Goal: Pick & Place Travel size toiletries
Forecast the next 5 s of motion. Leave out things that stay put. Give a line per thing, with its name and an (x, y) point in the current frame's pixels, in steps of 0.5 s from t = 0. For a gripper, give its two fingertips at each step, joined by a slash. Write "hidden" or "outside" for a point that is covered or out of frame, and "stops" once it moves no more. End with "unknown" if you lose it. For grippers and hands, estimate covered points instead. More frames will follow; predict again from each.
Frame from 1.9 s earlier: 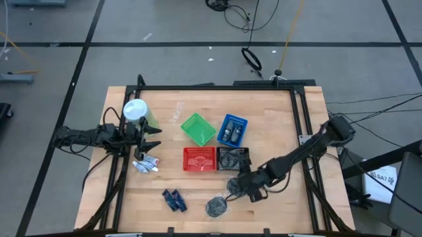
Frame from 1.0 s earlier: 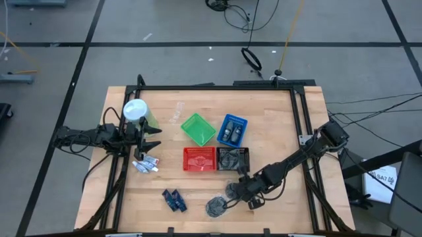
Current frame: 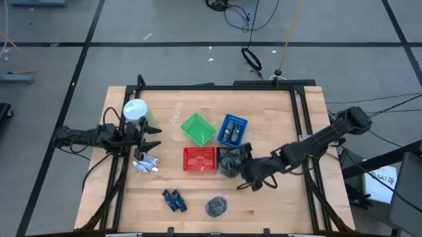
robot's right gripper: (234, 167)/(234, 167) (237, 149)/(237, 149) (236, 156)/(236, 156) (235, 158)/(234, 155) (230, 187)/(227, 177) (234, 201)/(229, 188) (250, 172)/(249, 165) (232, 204)/(227, 192) (223, 211)/(217, 200) (222, 208)/(219, 201) (223, 206)/(223, 206)

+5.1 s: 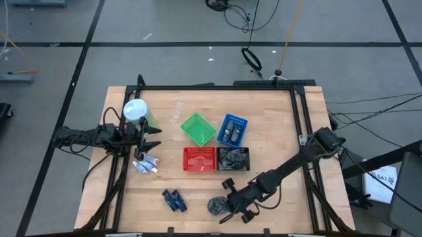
gray plastic-wrapped round pack: (218, 205) (226, 176) (232, 157) stops
robot's right gripper: (224, 206)/(224, 206) (232, 179)/(232, 179) (239, 157)/(239, 157) (240, 163)/(240, 163) (239, 164)/(239, 160) (236, 165)/(236, 159) (231, 157)/(231, 157) (232, 158)/(232, 158) (233, 158)/(233, 158) (233, 158)/(233, 158) (232, 154)/(232, 154)

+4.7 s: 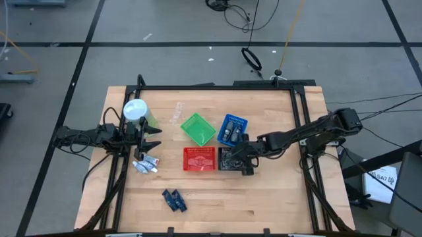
robot's left gripper: (163, 131)/(162, 142) (163, 131)/(162, 142) (163, 131)/(162, 142) (163, 131)/(162, 142) (163, 131)/(162, 142) (163, 131)/(162, 142) (163, 131)/(162, 142) (162, 130)/(161, 141) (163, 133)/(161, 143) (165, 138)/(163, 146) (160, 160)/(164, 166)
robot's right gripper: (232, 156)/(232, 156) (234, 150)/(234, 150) (255, 146)/(255, 146) (269, 142)/(269, 142) (269, 150)/(269, 150) (265, 148)/(265, 148) stops

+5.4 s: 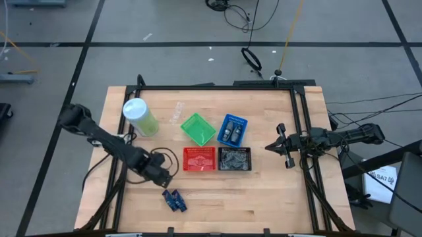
small toothpaste tube with red marking: hidden (150, 159) (150, 157) (157, 151) (163, 145) stops
small pale blue tube: hidden (148, 165) (149, 163) (157, 159) (165, 155) stops
robot's left gripper: (154, 177)/(160, 180) (134, 171)/(138, 171) (136, 166)/(140, 166) (159, 158)/(162, 159) (161, 161)/(164, 162) (157, 167)/(163, 168) (148, 166)/(160, 166) (150, 162)/(162, 161) (150, 163)/(162, 162) (153, 164)/(159, 164) (154, 164)/(158, 164)

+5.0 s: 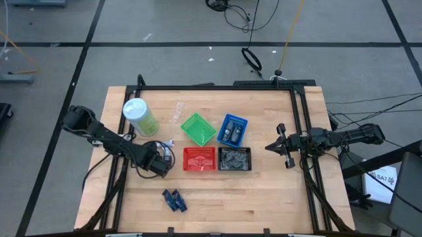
small pale blue tube: (160, 151) (169, 150) (177, 149) hidden (199, 135) stops
robot's left gripper: (154, 164)/(158, 164) (162, 161)/(165, 162) (179, 150)/(182, 152) (197, 128)/(200, 130) (199, 126)/(201, 128) (197, 128)/(202, 130) (180, 125)/(187, 129) (167, 139)/(175, 143) (160, 142)/(168, 146) (156, 140)/(164, 144) (157, 150)/(164, 154)

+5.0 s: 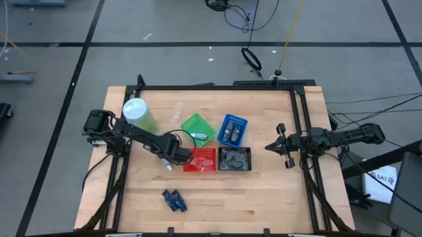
small pale blue tube: (166, 161) (163, 161) hidden hidden hidden hidden hidden (181, 141) hidden hidden hidden
robot's left gripper: (157, 150)/(164, 154) (158, 154)/(166, 158) (159, 164)/(168, 163) (158, 167)/(167, 166) (160, 165)/(167, 164) (164, 159)/(167, 159) (166, 154)/(167, 154) (175, 148)/(175, 148) (193, 127)/(193, 127) (200, 120)/(201, 120) (198, 127)/(198, 128)

